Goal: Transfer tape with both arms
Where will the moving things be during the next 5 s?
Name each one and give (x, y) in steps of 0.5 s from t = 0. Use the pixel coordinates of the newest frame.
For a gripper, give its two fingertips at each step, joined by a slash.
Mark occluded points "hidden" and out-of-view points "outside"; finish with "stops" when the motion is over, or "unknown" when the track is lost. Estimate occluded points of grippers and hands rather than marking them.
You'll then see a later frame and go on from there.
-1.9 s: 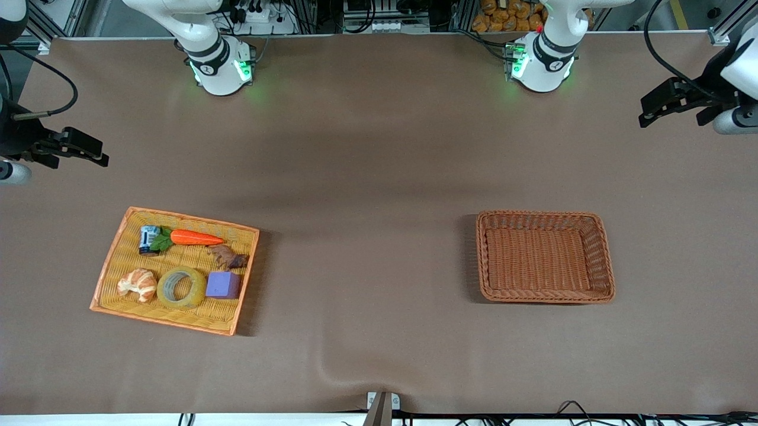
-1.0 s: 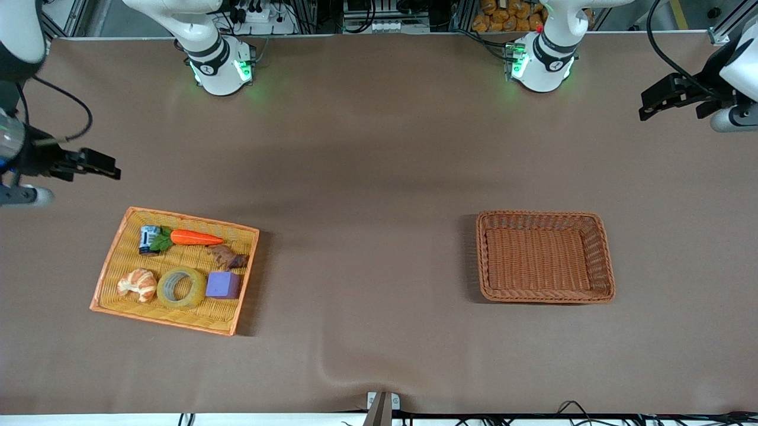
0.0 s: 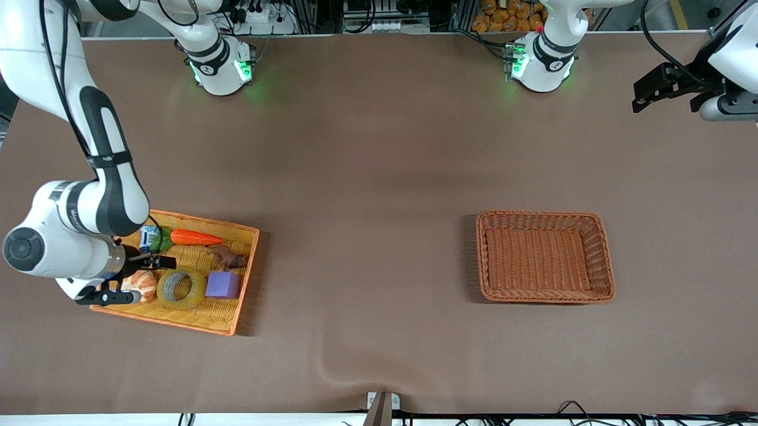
yellow tape roll: (181, 288) (181, 288) (181, 285) (182, 275) (183, 265) (229, 257) (298, 249) (357, 240) (383, 235) stops
robot's left gripper: (635, 109)/(688, 108) (635, 109)/(688, 108) (635, 109)/(688, 108) (632, 109)/(685, 108) (632, 109)/(685, 107) (630, 110)/(682, 109) (621, 115)/(673, 115) (591, 142)/(641, 144) (565, 150)/(613, 151) (547, 149)/(594, 149) (532, 154)/(579, 153)
robot's right gripper: (139, 266)/(172, 265) (150, 278)/(181, 276) (162, 284)/(175, 283) (161, 285)/(169, 285) (139, 276)/(148, 274) (220, 251)/(229, 251) (278, 239)/(287, 241) (341, 235)/(349, 236) (364, 226)/(376, 229) (318, 241)/(350, 250) (230, 247)/(266, 252)

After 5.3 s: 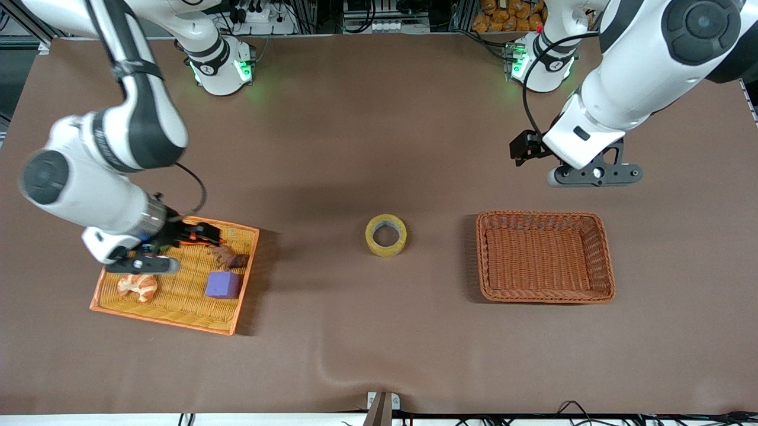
yellow tape roll: (386, 235) (386, 235) (386, 235) (386, 235) (386, 235) (386, 235) (386, 235) (385, 237) (383, 240) (390, 243) (455, 245)
robot's left gripper: (518, 162)/(564, 162) (507, 174)/(552, 173) (499, 189)/(541, 188) (483, 189)/(523, 186) (429, 212)/(464, 206) (411, 221)/(443, 217) (390, 223)/(421, 221) (385, 227)/(412, 226) (393, 232)/(402, 231) (399, 248)/(407, 247) (464, 243)/(473, 243)
robot's right gripper: (179, 243)/(216, 242) (127, 194)/(169, 192) (91, 169)/(136, 168) (73, 158)/(120, 156) (74, 157)/(121, 155) (73, 154)/(120, 152) (72, 153)/(118, 152) (56, 158)/(105, 157) (43, 157)/(93, 156) (38, 161)/(87, 162) (30, 160)/(79, 162)

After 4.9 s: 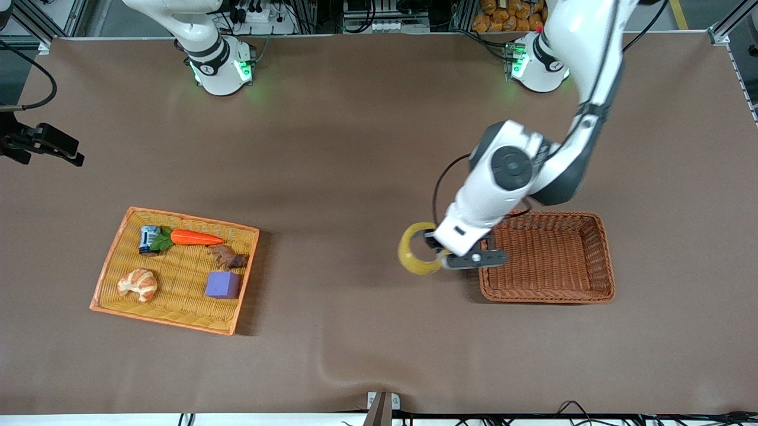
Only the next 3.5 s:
yellow tape roll: (423, 248) (522, 237) (547, 233) (546, 241) stops
robot's left gripper: (437, 250)/(445, 249) (547, 240)/(555, 240) (558, 233)/(566, 233) (555, 246)/(564, 246) (551, 257)/(583, 260) (596, 211)/(641, 217) (650, 171)/(707, 173) (658, 152)/(712, 152)
robot's right gripper: (31, 160)/(80, 162) (26, 160)/(75, 163) (11, 168)/(61, 171) (18, 173)/(70, 174) (34, 161)/(84, 161) (36, 158)/(85, 159) (21, 158)/(70, 160) (28, 154)/(77, 156)

